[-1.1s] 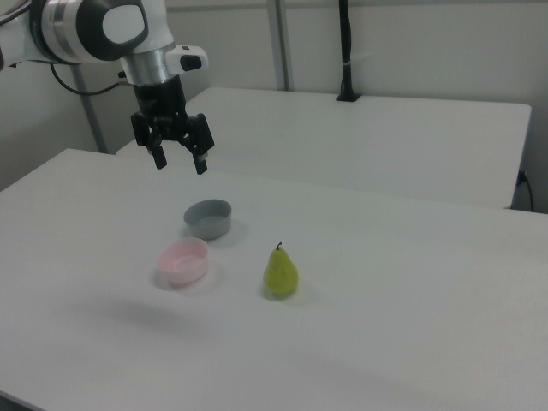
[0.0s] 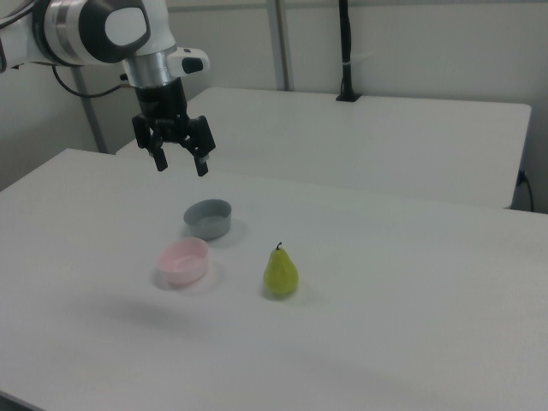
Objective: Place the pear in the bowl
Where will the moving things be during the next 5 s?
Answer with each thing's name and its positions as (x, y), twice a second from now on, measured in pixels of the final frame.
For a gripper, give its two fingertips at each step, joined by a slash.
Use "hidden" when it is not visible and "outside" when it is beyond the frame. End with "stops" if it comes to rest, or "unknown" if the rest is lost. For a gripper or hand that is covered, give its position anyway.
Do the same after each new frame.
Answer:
green pear: (281, 273) (281, 273) (281, 273) (281, 273) (281, 273) (280, 269) (273, 249) (248, 215) (222, 181) (189, 175) (161, 186)
gripper: (203, 173)/(166, 169) (232, 185)/(192, 183) (277, 214)/(238, 210) (293, 256)/(255, 252) (299, 274)/(262, 270) (296, 278)/(267, 275) (294, 254)/(264, 252) (271, 197)/(239, 195) (250, 182)/(219, 181) (192, 174)/(163, 174) (176, 193)/(146, 192)

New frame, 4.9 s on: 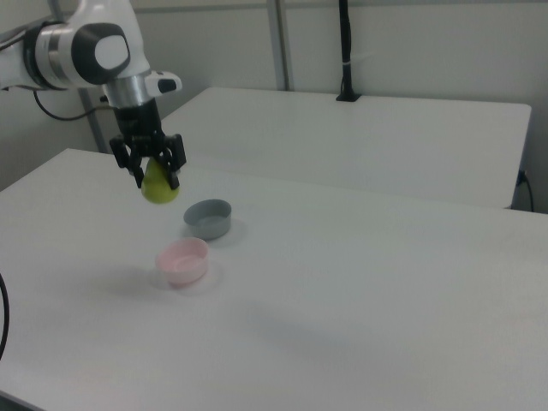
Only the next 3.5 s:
green pear: (159, 181) (170, 216) (178, 236) (181, 246) (180, 251) stops
gripper: (175, 186)/(146, 185) (185, 223)/(157, 222) (194, 245)/(167, 244) (194, 252)/(167, 250) (196, 253)/(165, 252) (197, 247)/(164, 245) (192, 211)/(157, 209) (189, 180)/(152, 175)

